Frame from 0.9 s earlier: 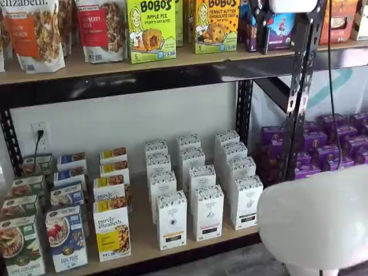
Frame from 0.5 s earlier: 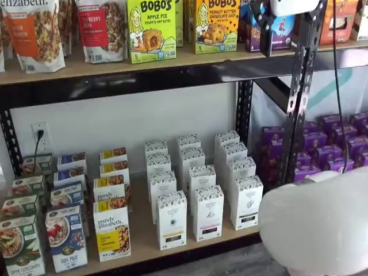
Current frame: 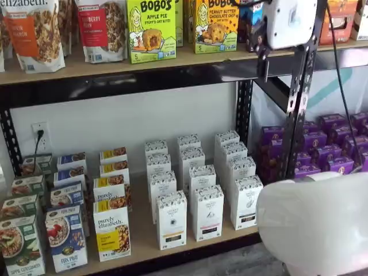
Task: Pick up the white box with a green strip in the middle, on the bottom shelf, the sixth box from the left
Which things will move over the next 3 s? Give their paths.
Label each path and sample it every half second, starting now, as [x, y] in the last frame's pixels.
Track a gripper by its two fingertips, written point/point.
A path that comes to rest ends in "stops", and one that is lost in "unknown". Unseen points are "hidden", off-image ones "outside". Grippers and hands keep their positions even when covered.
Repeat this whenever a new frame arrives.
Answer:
robot gripper: [264, 82]/[301, 79] [255, 125]/[290, 121] [249, 160]/[281, 154] [242, 189]/[272, 184] [237, 208]/[267, 202] [237, 215]/[265, 209] [238, 215]/[266, 209]

